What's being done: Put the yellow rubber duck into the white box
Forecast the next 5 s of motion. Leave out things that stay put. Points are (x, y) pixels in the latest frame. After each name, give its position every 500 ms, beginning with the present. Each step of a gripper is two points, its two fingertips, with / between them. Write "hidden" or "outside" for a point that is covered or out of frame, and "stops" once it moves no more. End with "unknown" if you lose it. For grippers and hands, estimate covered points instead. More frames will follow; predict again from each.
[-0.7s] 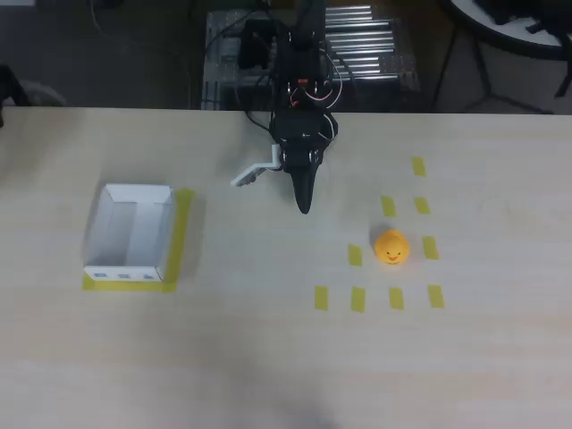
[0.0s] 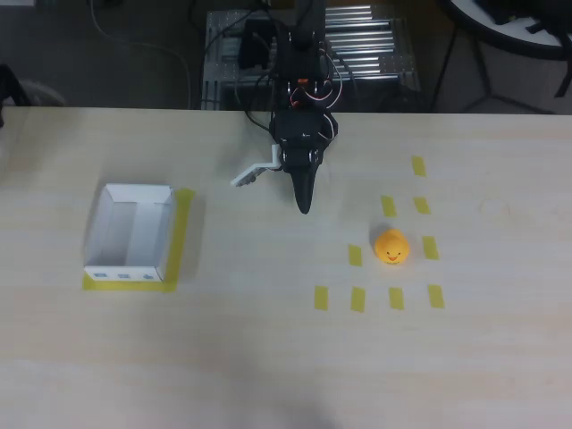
gripper: (305, 214)/(305, 214) (305, 214)/(305, 214) (305, 214)/(305, 214) (305, 214)/(305, 214) (307, 215)/(307, 215) (324, 178)/(324, 178) (341, 195)/(348, 200) (356, 202)/(409, 223) (374, 222)/(427, 245) (373, 237)/(422, 261) (381, 247)/(411, 263)

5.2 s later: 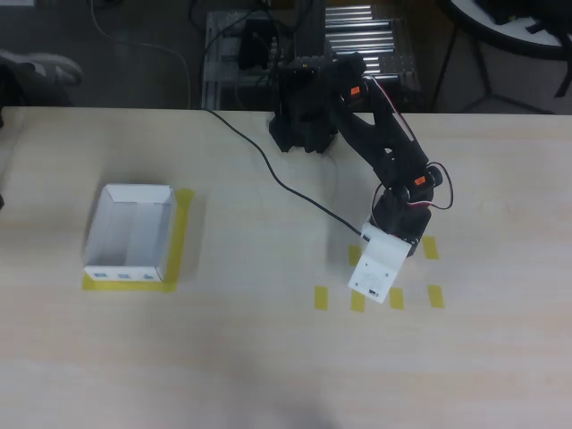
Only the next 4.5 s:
yellow rubber duck: hidden (382, 246) (231, 166) (149, 198) (126, 205) (113, 208) (110, 250) stops
gripper: (384, 247)/(399, 254) (380, 250)/(388, 256) (226, 176)/(224, 176) (145, 202)/(141, 205) (123, 207)/(119, 210) (111, 210)/(104, 217) (123, 216)/(117, 225) (198, 162)/(198, 162) (304, 207)/(304, 207) (305, 206)/(305, 206)

